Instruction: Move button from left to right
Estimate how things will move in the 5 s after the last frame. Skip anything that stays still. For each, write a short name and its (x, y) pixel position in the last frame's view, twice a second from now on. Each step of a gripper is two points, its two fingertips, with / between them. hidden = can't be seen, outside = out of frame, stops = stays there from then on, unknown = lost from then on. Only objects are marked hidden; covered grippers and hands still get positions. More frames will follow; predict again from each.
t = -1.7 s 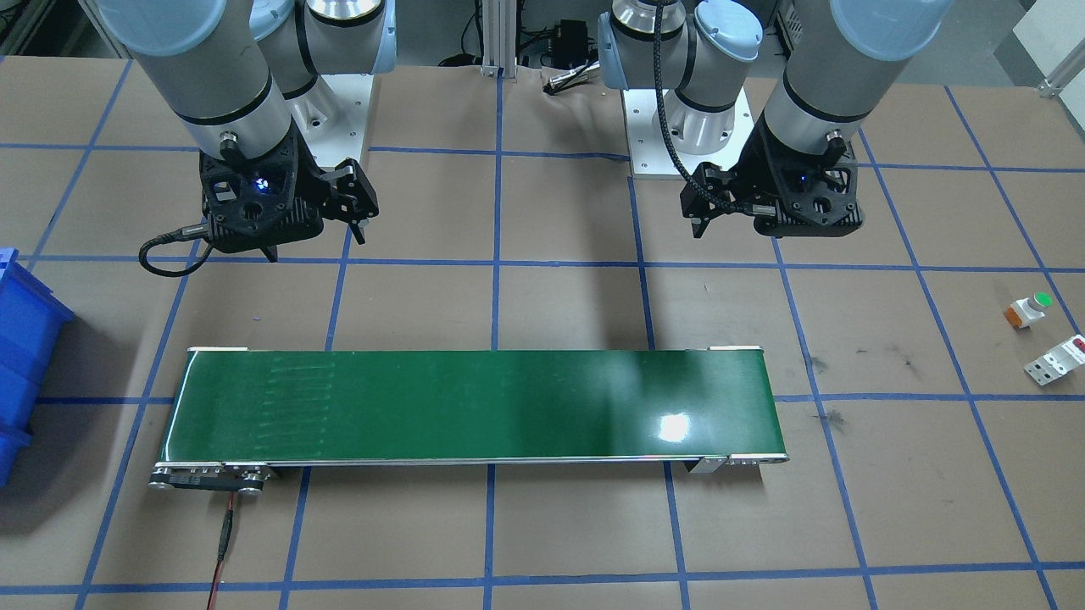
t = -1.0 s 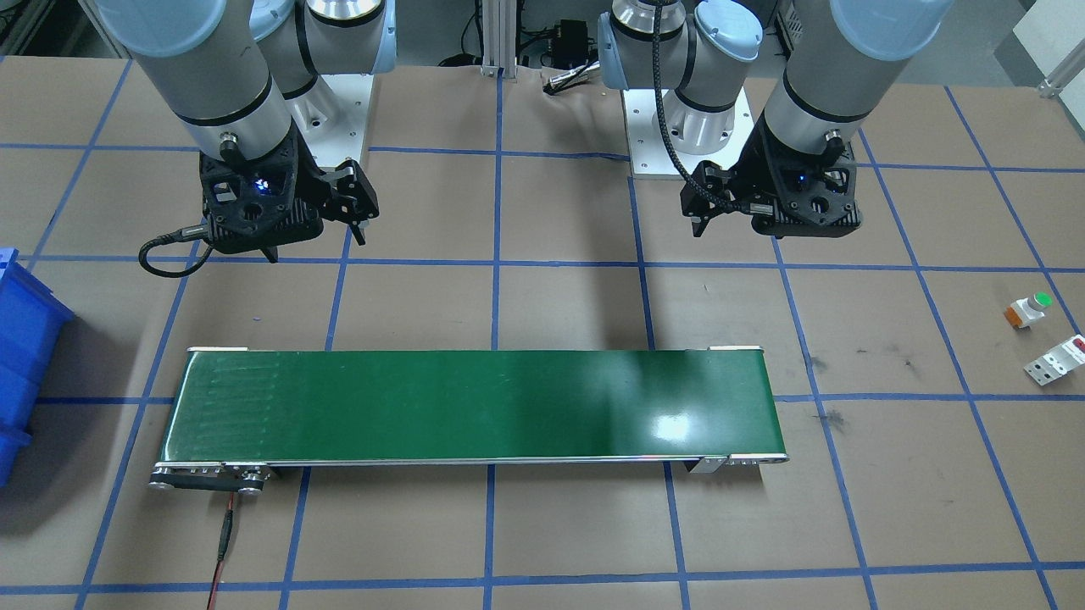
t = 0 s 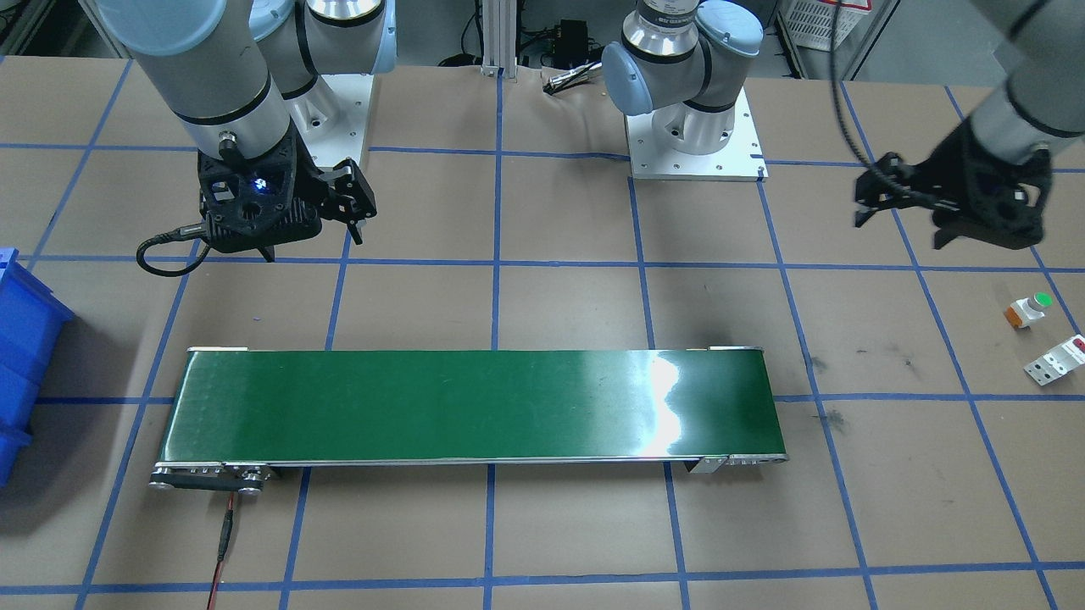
green push button with white and orange body: (1026, 310) (1026, 310) (1026, 310) (1026, 310) (1026, 310) (1026, 310) (1024, 309) (1021, 308) (1018, 306) (1006, 301) (994, 296)
robot's left gripper: (942, 242)/(869, 222) (1052, 263)/(984, 231) outside/(1044, 260) outside/(1052, 263) outside/(1055, 260) (1083, 301)/(1027, 279) (1059, 315)/(1007, 293) (1030, 311)/(1022, 308) (1025, 311)/(1024, 311) (1021, 307)/(1021, 307) (1015, 291)/(1015, 291)

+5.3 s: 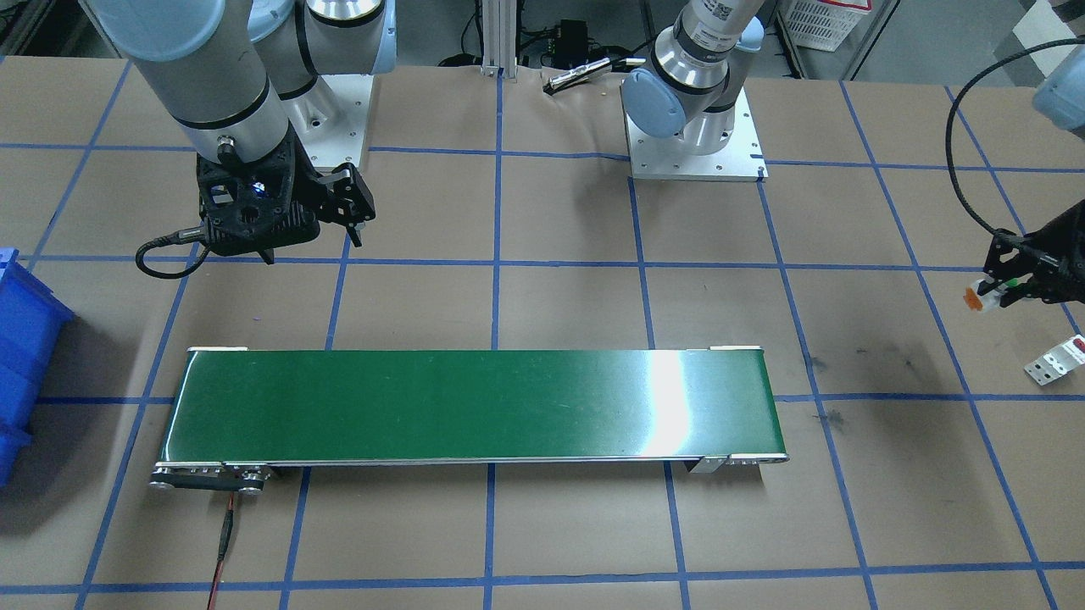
green push button with white and orange body: (987, 293) (878, 328) (769, 363) (720, 379) (712, 381) (710, 380) (709, 380) (709, 386) (710, 392) (702, 395) (685, 396)
robot's left gripper: (994, 299)/(994, 299) (872, 339)/(872, 339) (761, 368)/(761, 368) (724, 382)/(724, 382) (717, 381)/(717, 381) (715, 382)/(715, 382) (714, 381)/(714, 381) (725, 380)/(724, 380) (720, 396)/(710, 389) (744, 415)/(687, 372) (745, 407)/(687, 364)
robot's right gripper: (356, 242)/(275, 258) (356, 243)/(274, 259) (355, 245)/(272, 261) (347, 256)/(261, 271) (352, 264)/(269, 279) (336, 248)/(254, 260) (330, 262)/(247, 274) (326, 280)/(239, 291) stops

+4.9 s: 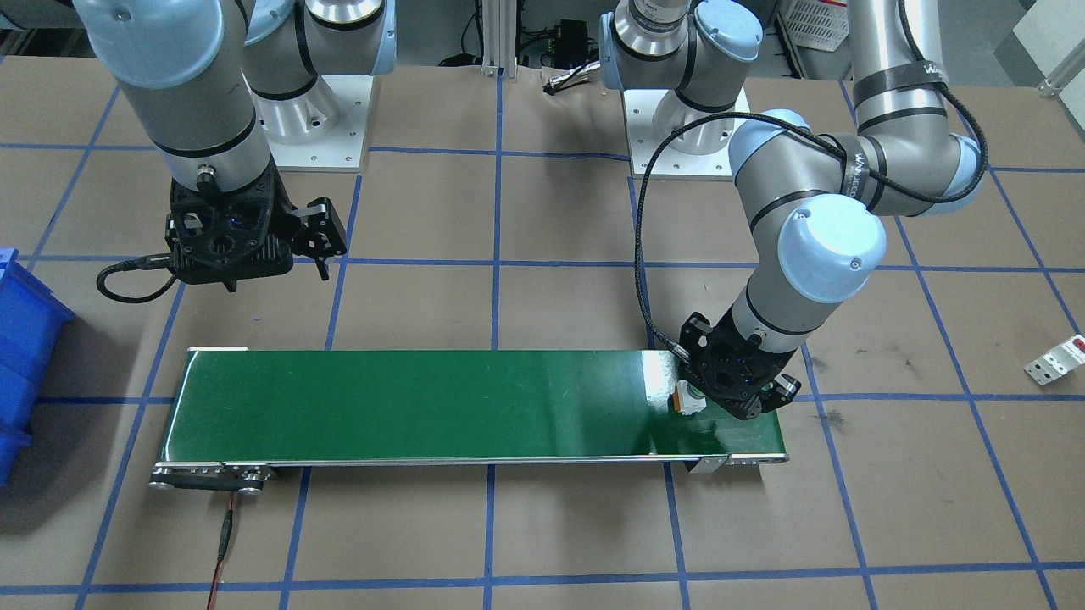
green push button with white and orange body: (688, 396) (652, 395) (619, 395) (584, 395) (548, 395) (511, 395) (476, 395) (443, 395) (409, 395) (377, 397) (346, 398)
robot's left gripper: (746, 410)/(687, 367) (744, 355)/(685, 312) (766, 303)/(690, 288) (825, 208)/(735, 206) (862, 223)/(766, 226) (851, 276)/(759, 280) (857, 280)/(764, 284) (865, 281)/(772, 286) (869, 276)/(777, 281) (872, 254)/(778, 259) (853, 247)/(764, 253)
robot's right gripper: (324, 274)/(238, 285) (327, 268)/(244, 281) (353, 269)/(273, 287) (351, 310)/(272, 336) (357, 339)/(282, 357) (316, 359)/(246, 368) (350, 379)/(294, 391) (371, 394)/(318, 409) (382, 399)/(331, 415) (386, 402)/(333, 417) (363, 401)/(335, 407)

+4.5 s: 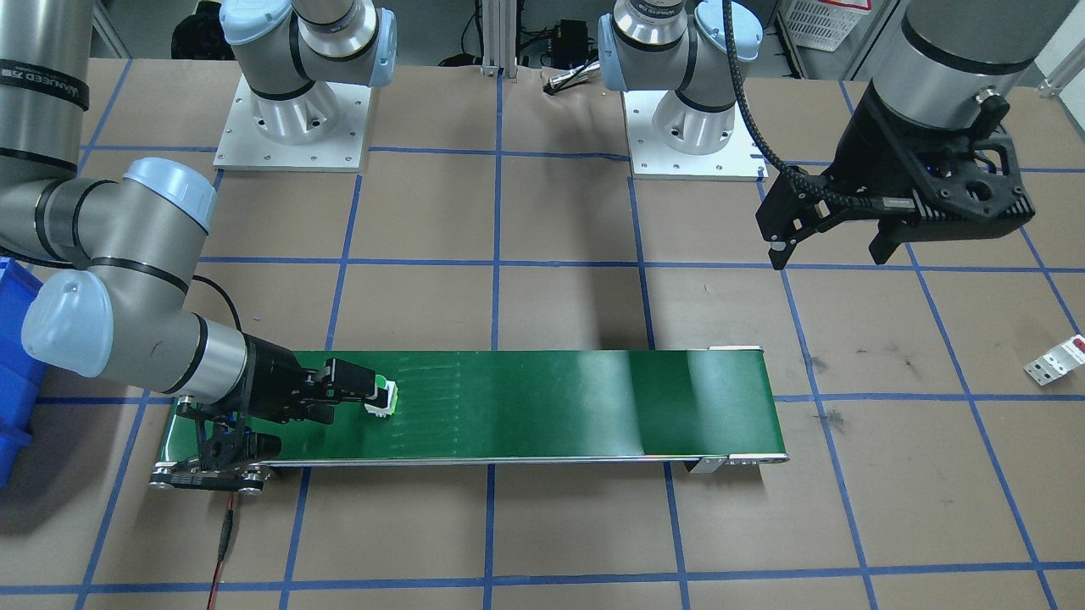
green push button with white and orange body: (380, 396) (349, 398) (317, 399) (295, 400) hidden hidden hidden hidden hidden hidden hidden
robot's left gripper: (873, 256)/(779, 262) (854, 247)/(765, 252) (842, 240)/(756, 245) (839, 235)/(753, 240) (839, 236)/(753, 242) (838, 237)/(752, 242) (837, 238)/(751, 243) (835, 239)/(751, 244) (837, 240)/(752, 246) (882, 251)/(802, 263) (878, 245)/(802, 264)
robot's right gripper: (386, 401)/(333, 417) (368, 400)/(330, 408) (318, 392)/(318, 392) (301, 392)/(301, 392) (197, 392)/(197, 392) outside outside outside outside outside outside

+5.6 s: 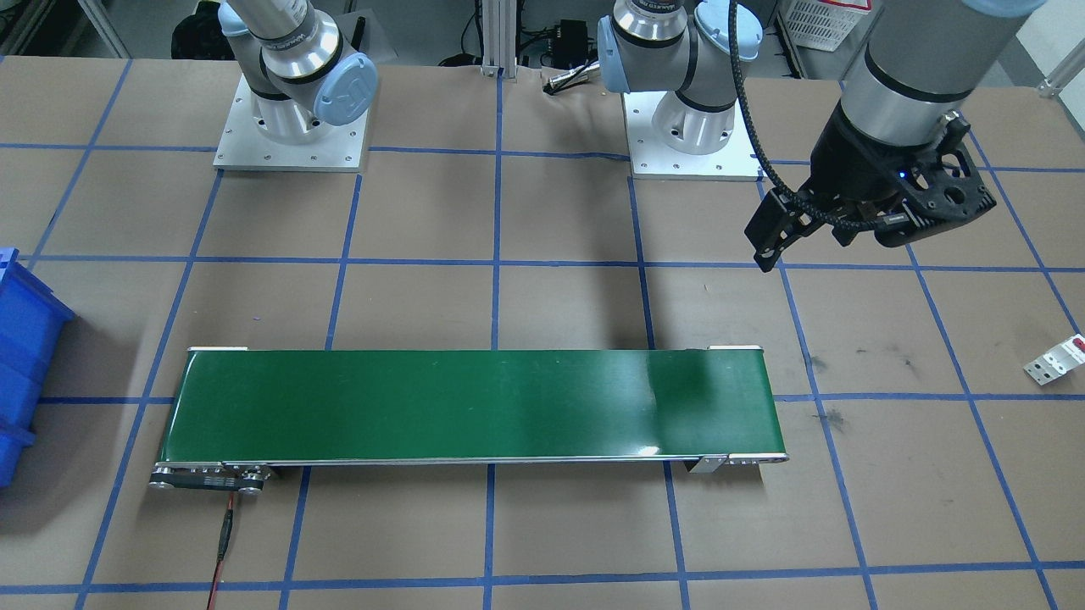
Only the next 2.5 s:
robot's right gripper: outside (54, 280)/outside (265, 263)/(175, 256) (319, 254)/(230, 251) (344, 257)/(256, 259) (336, 260)/(248, 261)

